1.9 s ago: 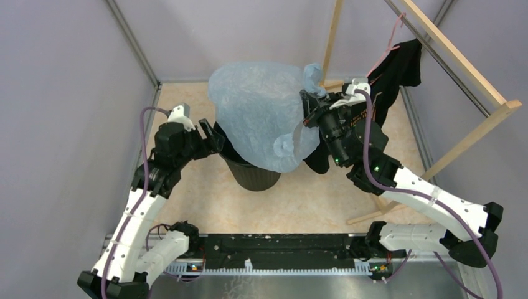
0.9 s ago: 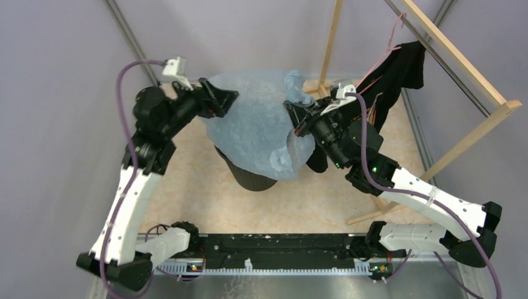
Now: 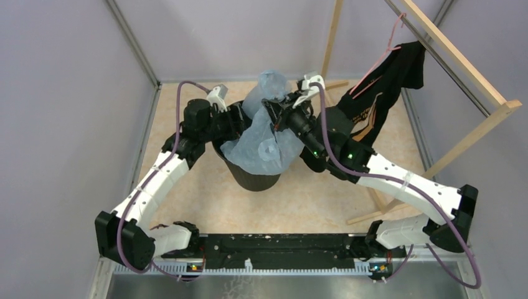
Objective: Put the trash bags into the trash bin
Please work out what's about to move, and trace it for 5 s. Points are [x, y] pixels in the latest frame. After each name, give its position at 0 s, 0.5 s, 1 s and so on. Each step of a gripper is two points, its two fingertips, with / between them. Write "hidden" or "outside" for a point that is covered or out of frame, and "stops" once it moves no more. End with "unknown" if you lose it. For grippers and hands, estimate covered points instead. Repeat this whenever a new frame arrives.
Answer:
blue plastic trash bag: [262, 129] [262, 128] [262, 125] [258, 123] [256, 124] [253, 125] [251, 130] [250, 135] [250, 138] [253, 137] [254, 136]
robot's left gripper: [244, 127]/[260, 125] [232, 118]/[252, 118] [223, 121]/[243, 131] [235, 131]/[250, 136] [229, 122]/[241, 121] [211, 131]/[232, 132] [205, 147]/[225, 143] [214, 152]/[230, 149] [213, 153]/[229, 150] [202, 137]/[224, 137] [223, 119]/[240, 114]
robot's right gripper: [263, 99]/[263, 99] [262, 99]/[262, 99] [260, 98]/[260, 98] [238, 87]/[238, 87] [246, 97]/[246, 97] [239, 108]/[239, 108] [243, 133]/[243, 133] [239, 155]/[239, 155] [241, 152]/[241, 152] [245, 130]/[245, 130] [243, 137]/[243, 137]

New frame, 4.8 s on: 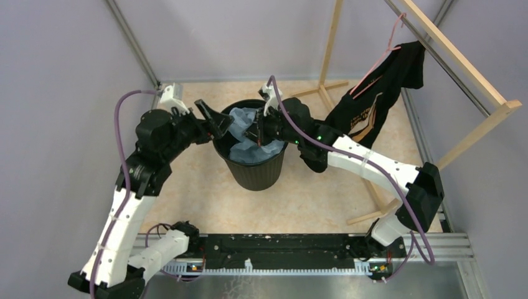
robot's left gripper: [215, 121]/[234, 116] [234, 119]/[245, 116] [235, 121]/[237, 121] [220, 121]/[220, 121] [212, 122]/[212, 122] [210, 125]/[210, 125] [195, 135]/[195, 135] [194, 141]/[215, 136] [213, 141]/[230, 136] [213, 130]/[213, 130] [195, 144]/[195, 144]
robot's right gripper: [243, 134]/[243, 134] [244, 137]/[244, 137] [246, 143]/[255, 138] [256, 138]/[272, 127] [251, 139]/[271, 124] [266, 131]/[271, 128] [286, 121]/[286, 121] [277, 129]/[277, 129] [277, 128]/[277, 128] [279, 129]/[279, 129] [290, 137]/[291, 137]

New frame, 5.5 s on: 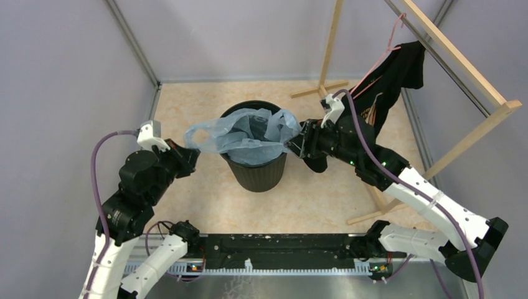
robot's left gripper: [199, 149]/[199, 149] [196, 159]/[196, 159] [198, 171]/[198, 171] [200, 180]/[200, 180] [206, 167]/[206, 167] [189, 171]/[206, 167] [167, 150]/[196, 148] [179, 144]/[207, 143] [183, 142]/[206, 140] [199, 134]/[201, 134] [202, 124]/[202, 124]
robot's right gripper: [285, 142]/[297, 139] [291, 149]/[296, 147] [290, 160]/[295, 159] [297, 164]/[297, 164] [297, 157]/[299, 156] [300, 170]/[313, 156] [298, 154]/[312, 128] [275, 152]/[287, 127] [287, 122]/[287, 121] [293, 116]/[293, 116] [296, 109]/[296, 109]

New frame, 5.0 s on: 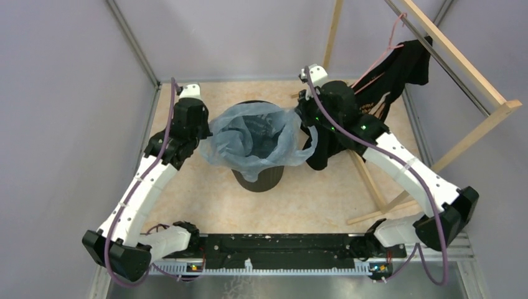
blue plastic trash bag: [255, 140] [254, 140] [253, 140] [254, 140] [255, 140] [254, 139] [255, 136] [254, 133] [252, 130] stops
black trash bin: [255, 146] [255, 146] [255, 146] [255, 146] [255, 146] [255, 146] [255, 144] [253, 141] [252, 138] [249, 136] [248, 135]
robot's left gripper: [202, 124]/[202, 124] [197, 115]/[197, 115] [190, 118]/[198, 116] [180, 143]/[197, 139] [195, 152]/[211, 147] [204, 137]/[207, 136] [206, 143]/[206, 143] [205, 131]/[205, 131] [210, 141]/[210, 141] [213, 133]/[213, 133] [215, 147]/[215, 147]
robot's right gripper: [295, 109]/[295, 109] [292, 106]/[292, 106] [288, 105]/[288, 105] [287, 106]/[287, 106] [285, 109]/[285, 109] [285, 108]/[285, 108] [282, 101]/[282, 101] [283, 106]/[283, 106] [279, 99]/[279, 99] [279, 115]/[279, 115] [276, 113]/[277, 113]

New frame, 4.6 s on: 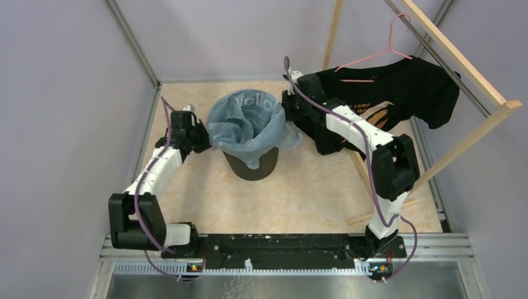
robot's left gripper: [215, 142]/[215, 142] [214, 145]/[214, 145] [219, 166]/[219, 166] [220, 162]/[220, 162] [222, 170]/[222, 170] stops
robot's right gripper: [278, 116]/[278, 116] [278, 120]/[278, 120] [280, 125]/[281, 125] [284, 126]/[286, 126] [288, 116]/[305, 111] [292, 145]/[305, 141] [282, 157]/[291, 155] [285, 157]/[296, 155] [289, 156]/[303, 151] [260, 132]/[271, 122] [244, 137]/[254, 130]

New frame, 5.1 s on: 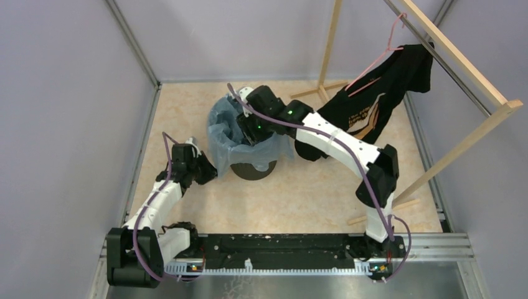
robot's left gripper: [220, 173]/[220, 173] [220, 173]/[220, 173] [221, 172]/[221, 172] [221, 172]/[221, 172] [219, 173]/[221, 172] [213, 174]/[223, 167] [195, 169]/[214, 158] [172, 167]/[193, 156] [168, 169]/[190, 158] stops
robot's right gripper: [247, 140]/[255, 134] [256, 153]/[259, 150] [252, 156]/[254, 154] [247, 157]/[250, 155] [244, 152]/[252, 145] [236, 135]/[249, 124] [249, 177]/[263, 153] [257, 202]/[273, 185] [252, 184]/[274, 178] [236, 177]/[259, 173] [236, 150]/[260, 150]

